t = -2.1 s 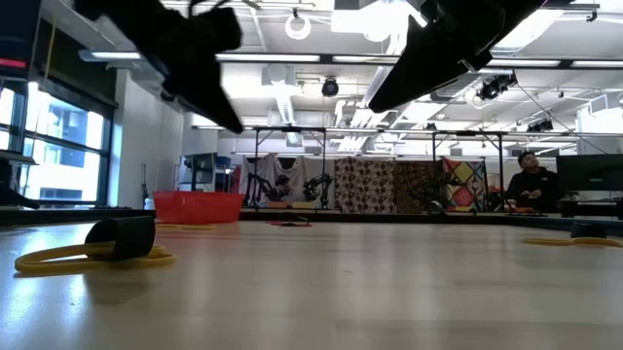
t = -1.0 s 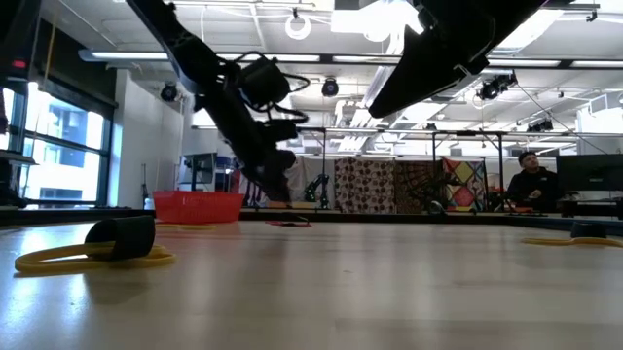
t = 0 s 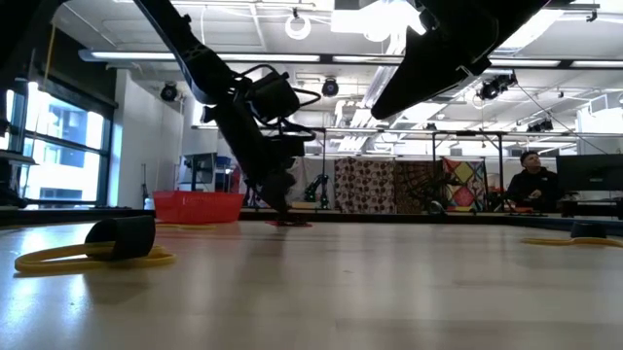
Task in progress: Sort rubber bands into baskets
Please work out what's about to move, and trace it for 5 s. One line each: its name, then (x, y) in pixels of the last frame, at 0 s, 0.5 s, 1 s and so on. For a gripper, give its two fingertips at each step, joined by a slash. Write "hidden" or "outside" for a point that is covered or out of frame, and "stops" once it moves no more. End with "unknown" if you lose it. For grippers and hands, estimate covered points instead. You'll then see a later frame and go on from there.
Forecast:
wide black rubber band: (292, 220) (314, 201) (334, 180) (351, 158) (378, 134) (433, 115) (548, 120) hidden hidden hidden hidden
robot's left gripper: (287, 212)/(287, 212) (303, 192)/(303, 192) (329, 171)/(329, 171) (347, 148)/(347, 148) (353, 140)/(353, 139) (384, 91)/(386, 81) (378, 79)/(379, 66) (376, 66)/(378, 54) (377, 63)/(378, 50) (379, 52)/(379, 39) (379, 53)/(379, 39)
robot's right gripper: (372, 118)/(376, 118) (373, 118)/(376, 118) (374, 158)/(379, 150) (364, 159)/(371, 152) (368, 153)/(368, 152) (425, 122)/(425, 122) (614, 121)/(614, 121) outside outside outside outside

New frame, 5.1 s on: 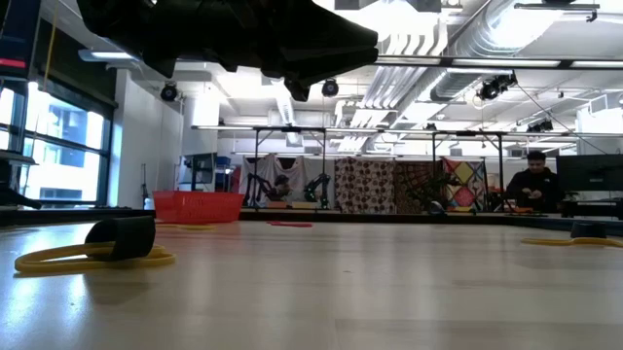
robot's left gripper: (379, 53)/(379, 39) (378, 55)/(378, 41) (377, 60)/(377, 47) (376, 66)/(376, 52) (376, 67)/(376, 53) (374, 74)/(373, 61) (372, 80)/(372, 67) (371, 81)/(371, 69) (371, 82)/(371, 69) (368, 90)/(368, 78) (367, 92)/(367, 80)
robot's right gripper: outside outside (569, 177)/(560, 172) (568, 253)/(557, 245) (564, 254)/(559, 251) (478, 180)/(478, 180) (545, 179)/(540, 176) (597, 254)/(588, 247) (587, 245)/(586, 244) (529, 181)/(529, 181) (561, 223)/(556, 220)

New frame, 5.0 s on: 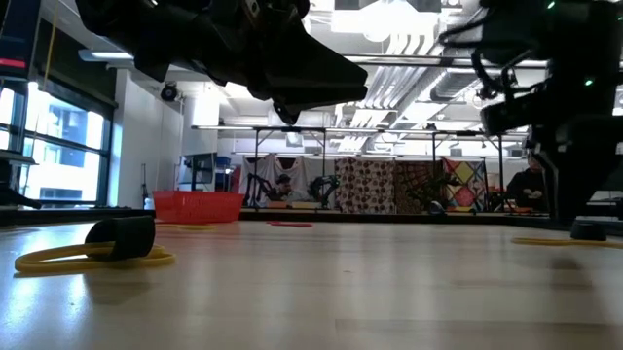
yellow rubber band: (567, 242) (567, 242) (567, 242) (567, 242) (567, 242) (567, 242) (567, 242) (559, 236) (519, 203) (479, 170) (446, 141)
robot's left gripper: (367, 92)/(367, 80) (366, 97)/(365, 85) (366, 97)/(365, 85) (365, 97)/(365, 86) (365, 97)/(364, 85) (364, 98)/(363, 86) (365, 95)/(364, 84) (365, 96)/(364, 84) (364, 100)/(363, 89) (364, 100)/(365, 88) (383, 74)/(390, 51)
robot's right gripper: (561, 223)/(556, 220) (553, 231)/(548, 228) (533, 229)/(530, 227) (524, 225)/(524, 222) (536, 210)/(534, 208) (532, 223)/(532, 223) (558, 237)/(557, 236) (562, 246)/(562, 246) (521, 197)/(521, 197) (466, 114)/(466, 114) (448, 71)/(448, 71)

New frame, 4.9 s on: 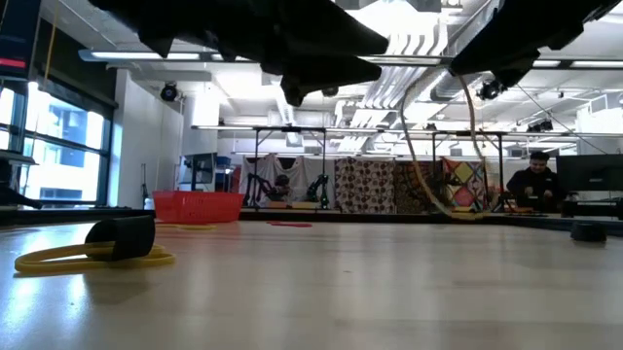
yellow rubber band: (447, 144) (444, 129) (441, 118) (463, 116) (457, 114) (456, 109) (321, 102) (19, 58) hidden hidden hidden
robot's left gripper: (382, 72)/(388, 48) (383, 76)/(391, 53) (409, 81)/(419, 62) (410, 79)/(417, 66) (420, 65)/(426, 51) (415, 45)/(415, 45) (363, 7)/(363, 7) outside outside outside outside
robot's right gripper: (449, 73)/(449, 73) (444, 60)/(444, 60) (447, 50)/(447, 50) (455, 40)/(455, 40) (454, 39)/(454, 39) (458, 38)/(458, 38) (454, 42)/(454, 42) (471, 70)/(471, 70) (461, 107)/(461, 107) (459, 102)/(459, 102) (459, 102)/(459, 102)

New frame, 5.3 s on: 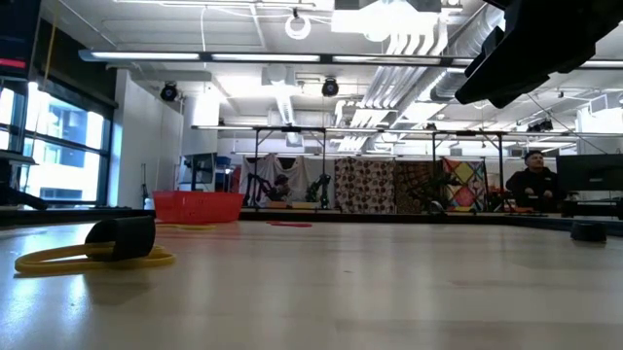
robot's right gripper: (459, 102)/(459, 102) (459, 102)/(459, 102) (459, 102)/(459, 102) (456, 102)/(456, 102) (456, 102)/(456, 102) (456, 102)/(456, 102) (456, 102)/(456, 102) (457, 103)/(457, 103) (457, 104)/(457, 104) (453, 105)/(453, 105) (439, 111)/(439, 111)

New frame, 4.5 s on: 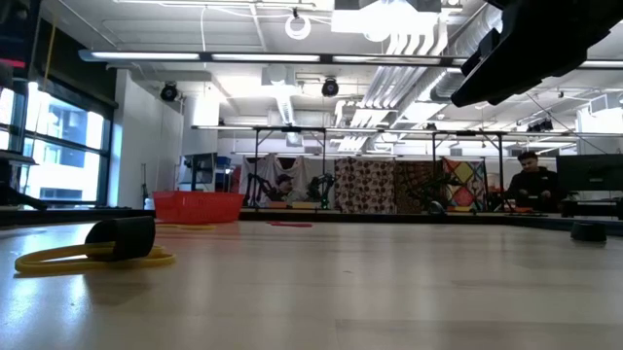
thin red rubber band: (164, 228) (164, 228) (164, 228) (164, 228) (164, 228) (164, 228) (168, 224) (180, 208) (200, 178) (207, 159) (203, 168)
robot's left gripper: outside outside (120, 156)/(120, 156) (159, 196)/(160, 196) (162, 198)/(170, 199) (158, 228)/(168, 232) (168, 230)/(168, 230) (190, 191)/(190, 191) (207, 149)/(207, 149) (211, 125)/(211, 125) (203, 122)/(203, 122)
robot's right gripper: (453, 105)/(453, 105) (439, 111)/(439, 111) (439, 113)/(439, 113) (430, 118)/(430, 118) (423, 121)/(423, 121) (424, 123)/(424, 123) (424, 122)/(424, 122) (424, 122)/(424, 122) (419, 120)/(419, 120) stops

